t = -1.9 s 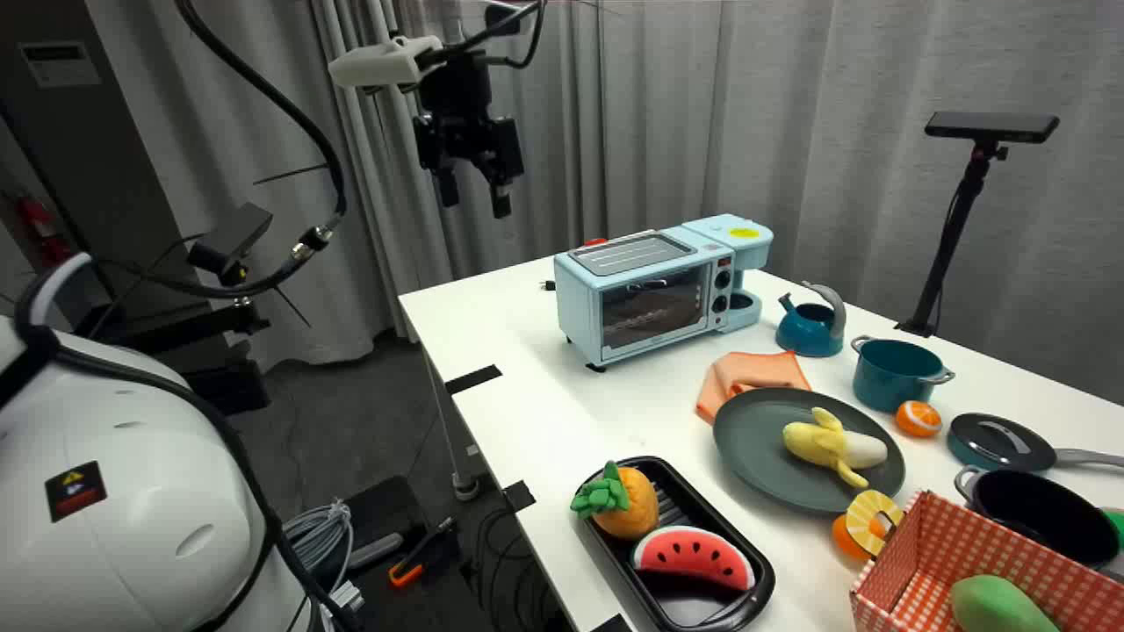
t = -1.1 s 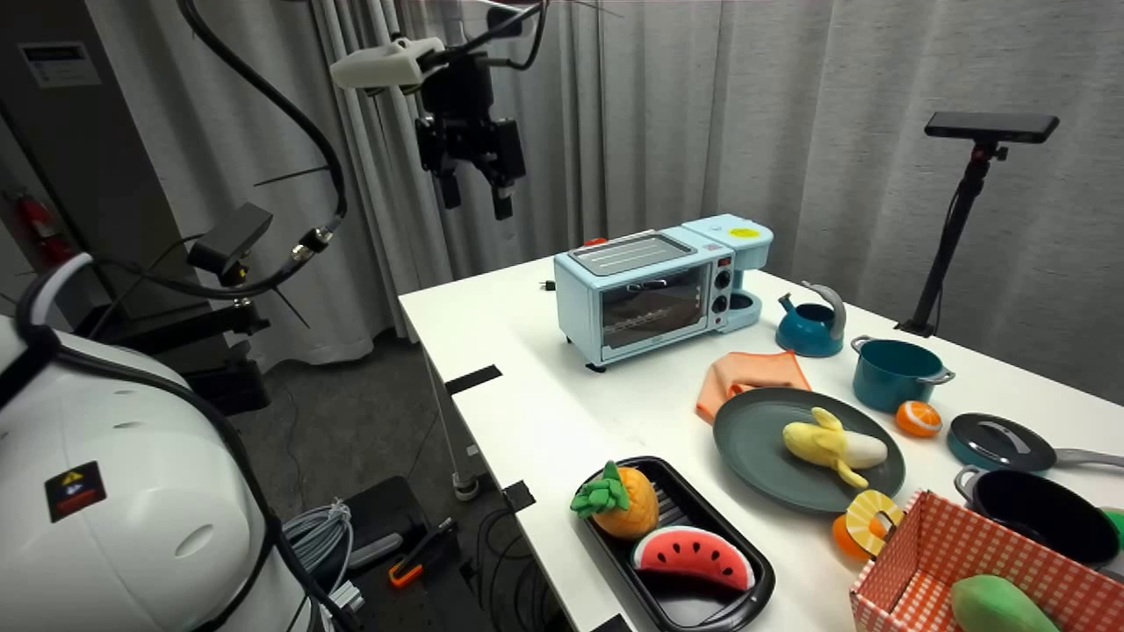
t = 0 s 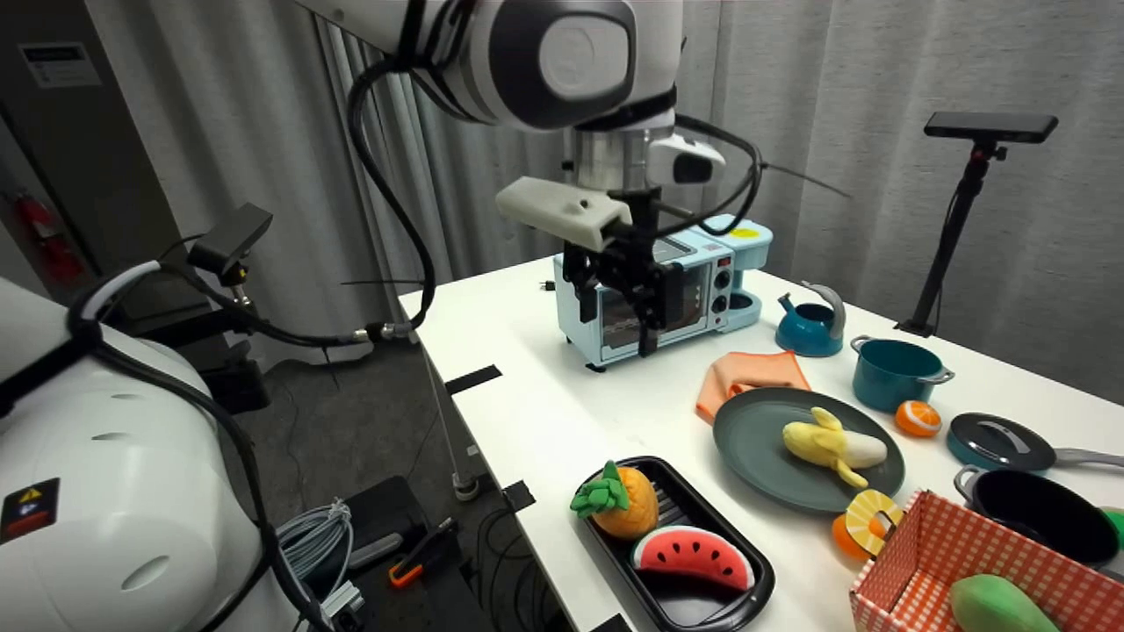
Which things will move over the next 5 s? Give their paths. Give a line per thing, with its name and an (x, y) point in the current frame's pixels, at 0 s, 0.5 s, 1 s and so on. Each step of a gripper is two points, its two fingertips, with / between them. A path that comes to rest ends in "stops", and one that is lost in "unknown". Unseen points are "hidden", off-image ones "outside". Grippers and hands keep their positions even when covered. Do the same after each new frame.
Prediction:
plush pineapple: (618, 500) (618, 500) (617, 502) (616, 504) (641, 504) (686, 444) (780, 433) (884, 446) (980, 501) (1048, 542) (1043, 559)
gripper: (647, 350)/(592, 320) (652, 438)/(602, 400) (638, 495)/(591, 453) (630, 524)/(592, 489) (645, 515)/(629, 504) (676, 453)/(666, 447) (761, 402)/(748, 396) (876, 454)/(860, 444) (988, 515)/(971, 499) (1078, 548)/(1051, 521) outside/(1066, 493)

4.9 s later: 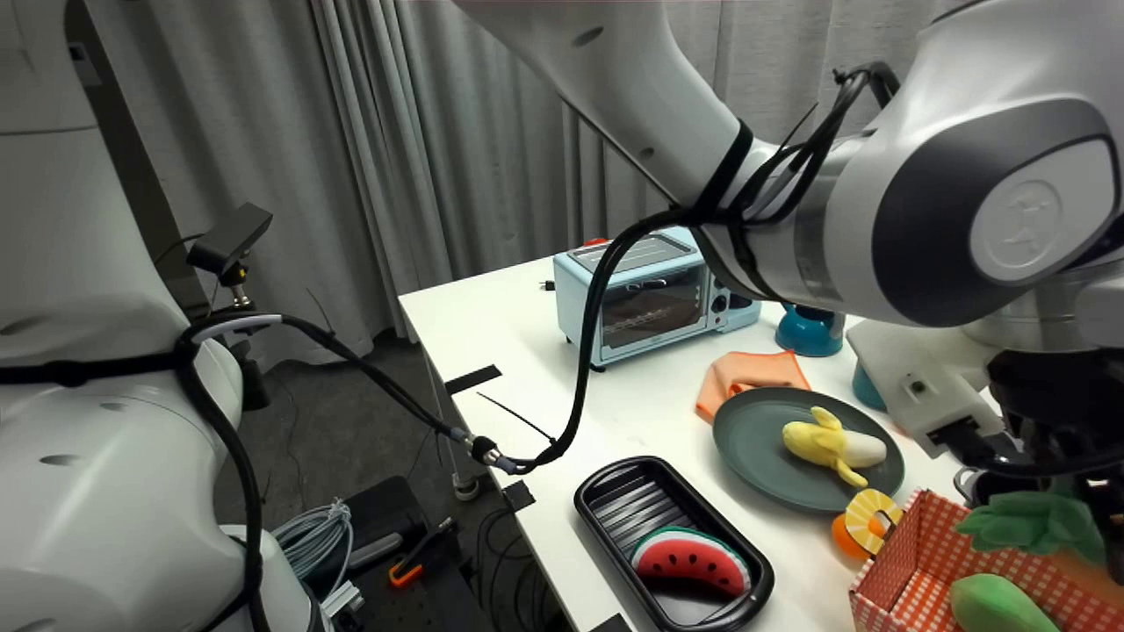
plush pineapple: (1054, 553) (1012, 575) (970, 596) (931, 616) stops
plush watermelon slice: (692, 558) (692, 558) (692, 558) (692, 558) (692, 558) (692, 558) (691, 558) (694, 562) (699, 528) (703, 458) (766, 398)
gripper: outside/(1065, 505) outside/(1055, 463) (985, 453)/(925, 390) (827, 433)/(787, 381) (759, 468)/(722, 417) (718, 516)/(683, 460) (705, 565)/(670, 504) (694, 591)/(668, 543) (697, 562)/(689, 549) (701, 467)/(695, 461) (778, 386)/(771, 381)

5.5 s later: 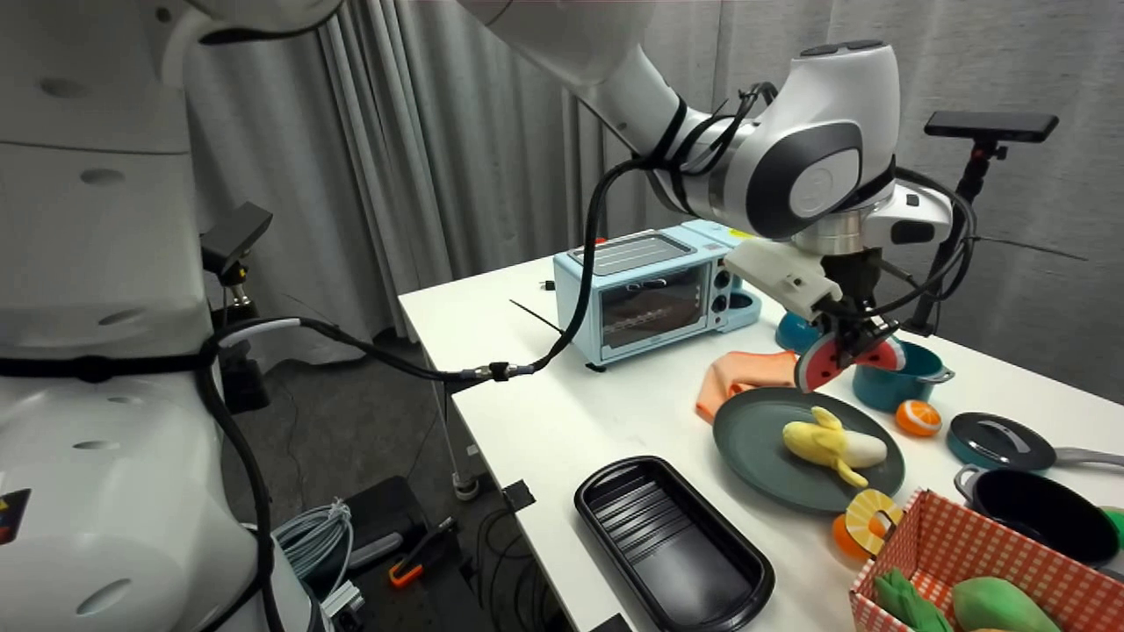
plush watermelon slice: (848, 356) (860, 361) (869, 428) (875, 465) (875, 465) (875, 465) (875, 465) (873, 467) (871, 468) (867, 468) (856, 462)
plush peeled banana: (832, 446) (832, 446) (830, 446) (829, 446) (829, 446) (829, 446) (829, 446) (828, 447) (827, 452) (825, 446) (810, 404)
gripper: (844, 366)/(836, 361) (863, 372)/(838, 354) (881, 359)/(833, 323) (891, 344)/(840, 308) (885, 344)/(836, 307) (884, 350)/(836, 314) (896, 398)/(849, 359) (879, 449)/(836, 408) (842, 482)/(808, 444) (823, 466)/(811, 453) (801, 409)/(798, 405)

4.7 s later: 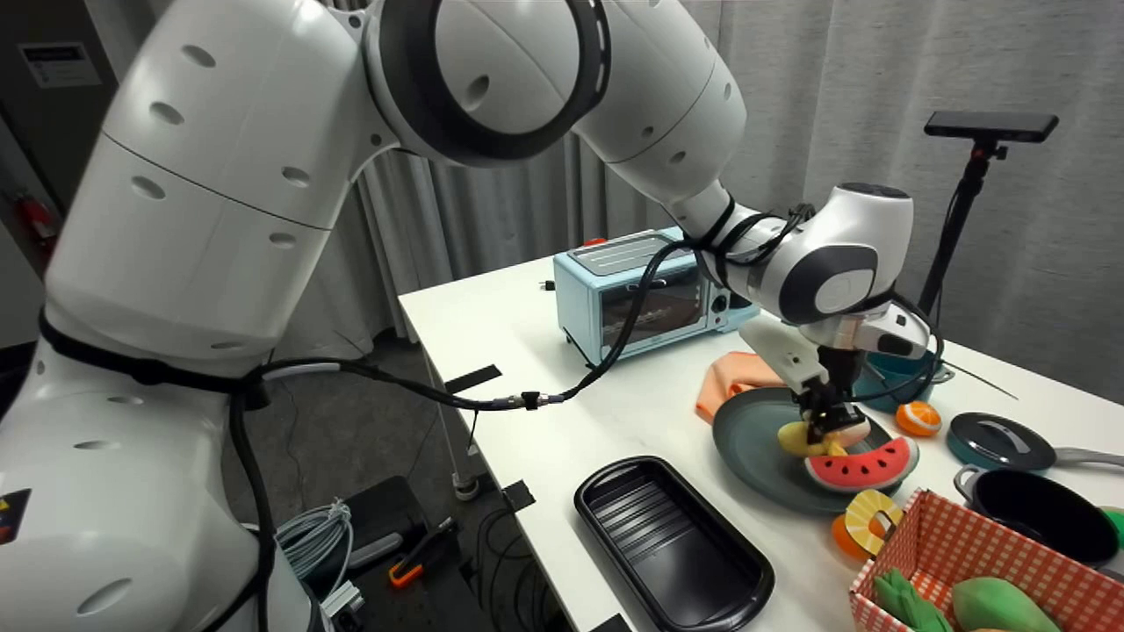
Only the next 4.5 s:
plush peeled banana: (824, 435) (798, 380) (775, 372) (757, 420) (729, 495) (700, 540) (680, 562) stops
gripper: (813, 443)/(808, 438) (789, 385)/(785, 382) (764, 377)/(760, 373) (747, 423)/(743, 418) (713, 503)/(710, 497) (685, 543)/(681, 534) (688, 556)/(666, 510) (706, 519)/(669, 460) (721, 463)/(676, 413) (728, 450)/(680, 403)

